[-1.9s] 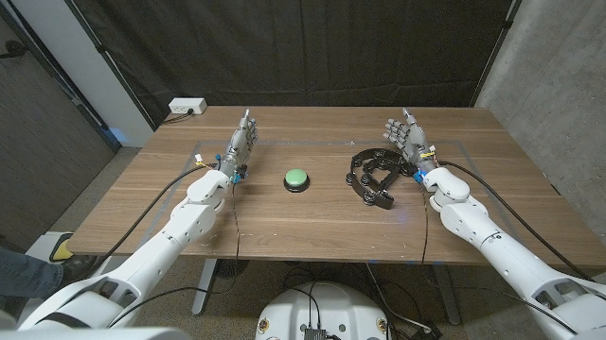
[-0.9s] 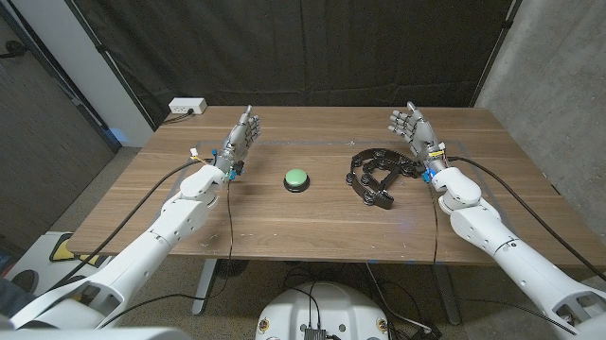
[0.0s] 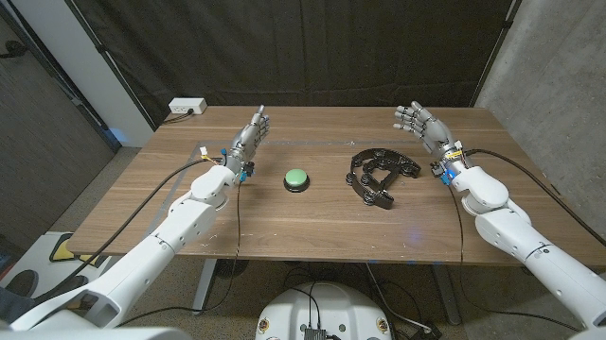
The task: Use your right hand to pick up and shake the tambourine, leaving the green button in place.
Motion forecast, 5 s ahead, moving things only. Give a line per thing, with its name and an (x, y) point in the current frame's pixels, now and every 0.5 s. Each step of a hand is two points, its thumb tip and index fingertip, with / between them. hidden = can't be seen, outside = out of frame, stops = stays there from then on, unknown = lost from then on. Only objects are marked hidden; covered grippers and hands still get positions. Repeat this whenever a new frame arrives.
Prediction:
right robot hand: (413, 103)/(398, 109) (407, 104)/(402, 107) (401, 114)/(403, 104) (398, 122)/(401, 104) (395, 131)/(396, 111) (393, 140)/(390, 121) (390, 148)/(384, 130) (390, 156)/(381, 140) (390, 164)/(379, 150) (391, 172)/(378, 161) (389, 176)/(376, 166)

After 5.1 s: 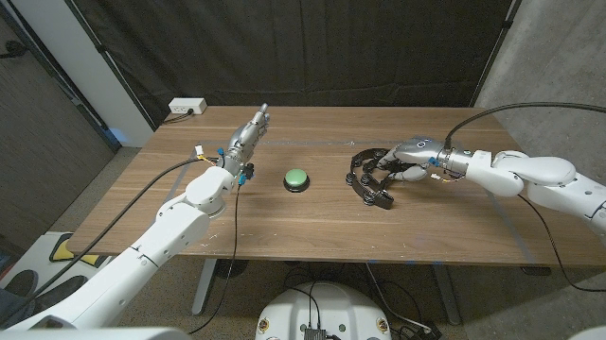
black tambourine: (382, 175) (382, 175) (382, 175) (382, 175) (383, 176) (383, 176) (384, 174) (385, 172) (388, 159) (391, 140) (396, 126)
right robot hand: (389, 177)/(376, 167) (390, 181)/(376, 170) (389, 184)/(376, 174) (390, 185)/(378, 177) (390, 189)/(381, 178) (390, 191)/(383, 178) (388, 188)/(381, 176) (384, 187)/(379, 174) (384, 177)/(381, 162) (383, 158)/(382, 142) (385, 136)/(390, 121)

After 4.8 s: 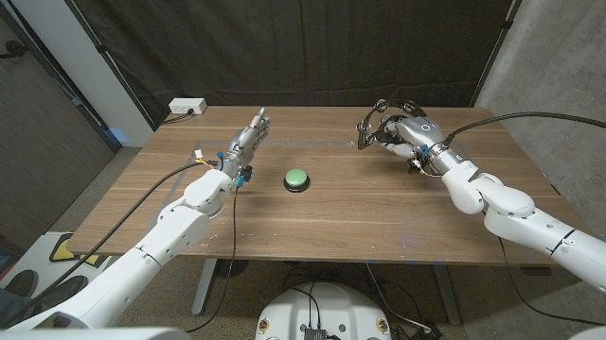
black tambourine: (393, 130) (400, 119) (405, 121) (388, 121) (371, 121) (373, 119) (374, 114) (376, 115) (386, 112) (394, 109) (375, 119)
right robot hand: (382, 144)/(384, 129) (390, 124)/(399, 109) (390, 116)/(406, 104) (372, 117)/(386, 103) (355, 119)/(367, 103) (362, 113)/(377, 102) (365, 106)/(381, 98) (365, 106)/(382, 98) (374, 108)/(387, 97) (383, 109)/(394, 95) (366, 110)/(383, 103)

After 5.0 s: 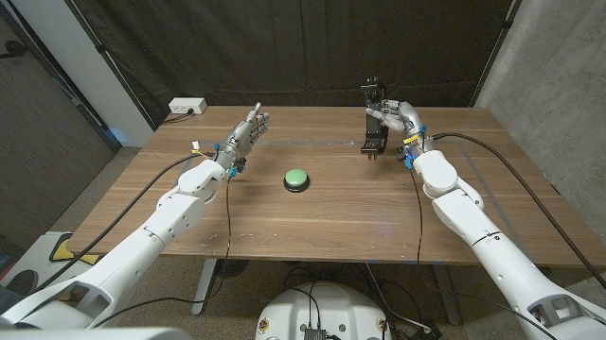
black tambourine: (375, 119) (388, 109) (369, 109) (368, 105) (378, 100) (400, 97) (384, 99) (360, 113) (373, 107) (382, 108) (392, 106)
right robot hand: (366, 110)/(383, 103) (384, 93)/(392, 97) (364, 97)/(377, 95) (359, 97)/(375, 90) (371, 91)/(386, 86) (398, 84)/(407, 87) (378, 88)/(390, 86) (343, 111)/(355, 96) (356, 103)/(370, 90) (373, 98)/(384, 94) (390, 90)/(397, 94)

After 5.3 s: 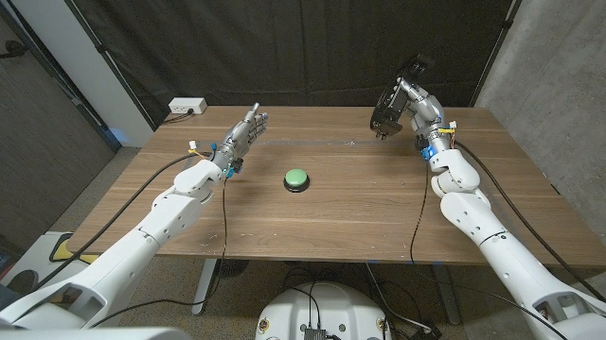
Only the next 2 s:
black tambourine: (399, 97) (378, 97) (363, 105) (368, 104) (370, 102)
right robot hand: (399, 79)/(405, 86) (369, 86)/(382, 81) (347, 102)/(360, 86) (350, 103)/(362, 85) (351, 101)/(365, 83)

